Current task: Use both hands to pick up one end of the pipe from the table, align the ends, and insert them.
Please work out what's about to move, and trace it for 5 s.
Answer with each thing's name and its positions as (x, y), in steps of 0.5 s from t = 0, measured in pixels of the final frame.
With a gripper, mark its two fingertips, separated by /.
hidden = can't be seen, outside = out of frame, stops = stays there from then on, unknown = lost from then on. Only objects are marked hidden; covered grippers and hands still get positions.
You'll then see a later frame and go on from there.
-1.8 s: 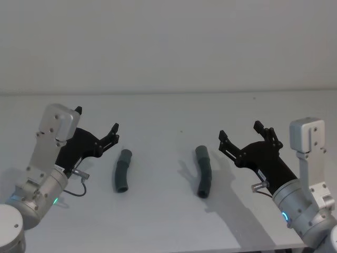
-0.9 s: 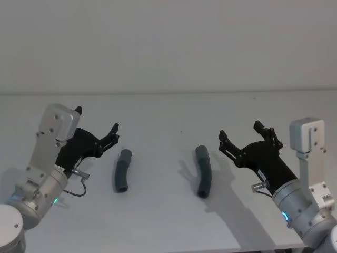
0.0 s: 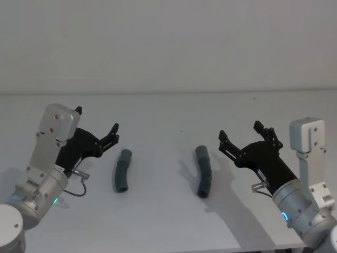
robot's left gripper: (82, 108)/(116, 125) (83, 111)/(117, 127) (87, 122)/(122, 136) (93, 136)/(127, 149) (104, 143)/(137, 154) (108, 145)/(141, 154) (110, 149)/(143, 156) (111, 150)/(144, 157) (112, 152)/(144, 160) (109, 154)/(142, 161) (109, 154)/(135, 160)

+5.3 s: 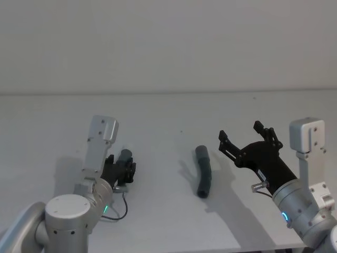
gray hose with white connector: (123, 169) (122, 171) (123, 163) (125, 149) (128, 137) (130, 140) (128, 154) (115, 173) (107, 179) (103, 178) (104, 176)
robot's left gripper: (113, 157)/(129, 160) (116, 162)/(127, 164) (117, 160)/(128, 162) (121, 139)/(131, 143) (127, 127)/(136, 133) (132, 131)/(140, 139) (131, 146)/(136, 156) (121, 166)/(123, 178) (110, 174)/(110, 185) (108, 170)/(110, 181) (110, 169)/(111, 180)

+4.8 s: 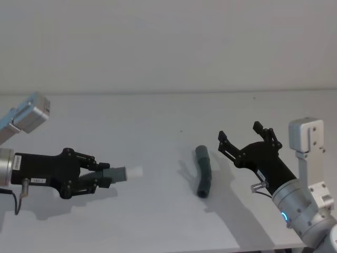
gray hose with wide socket: (204, 172) (204, 172) (204, 172) (204, 172) (204, 172) (204, 172) (204, 172) (204, 172) (204, 171) (202, 167) (198, 154)
robot's right gripper: (221, 133)/(255, 123) (205, 142)/(238, 130) (193, 155)/(226, 141) (193, 156)/(225, 144) (193, 160)/(224, 148) (190, 165)/(221, 153) (186, 167)/(217, 155) (185, 168)/(214, 157) (194, 167)/(210, 161) (199, 166)/(207, 163) (194, 152)/(201, 148)

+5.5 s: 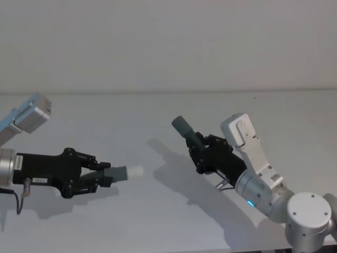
gray hose with wide socket: (195, 143) (192, 137) (195, 148) (199, 160) (201, 167) (201, 168) (201, 169) (195, 168) (191, 167) (190, 166) (187, 165)
robot's right gripper: (188, 140)/(195, 135) (185, 135)/(190, 128) (185, 141)/(189, 132) (192, 157)/(194, 147) (202, 180)/(202, 169) (202, 183)/(201, 173) (198, 173)/(198, 163) (192, 171)/(192, 161) (188, 170)/(188, 161) (187, 169)/(186, 160) (185, 169)/(185, 159)

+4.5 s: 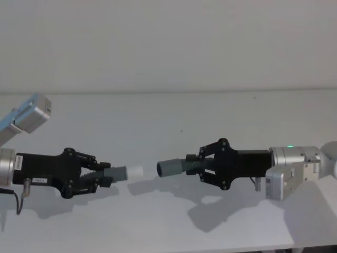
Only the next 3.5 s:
gray hose with wide socket: (190, 166) (187, 165) (184, 165) (181, 164) (177, 165) (173, 166) stops
robot's right gripper: (187, 169)/(186, 160) (185, 169)/(185, 159) (181, 168)/(181, 159) (178, 168)/(178, 159) (174, 169)/(174, 160) (170, 169)/(170, 160) stops

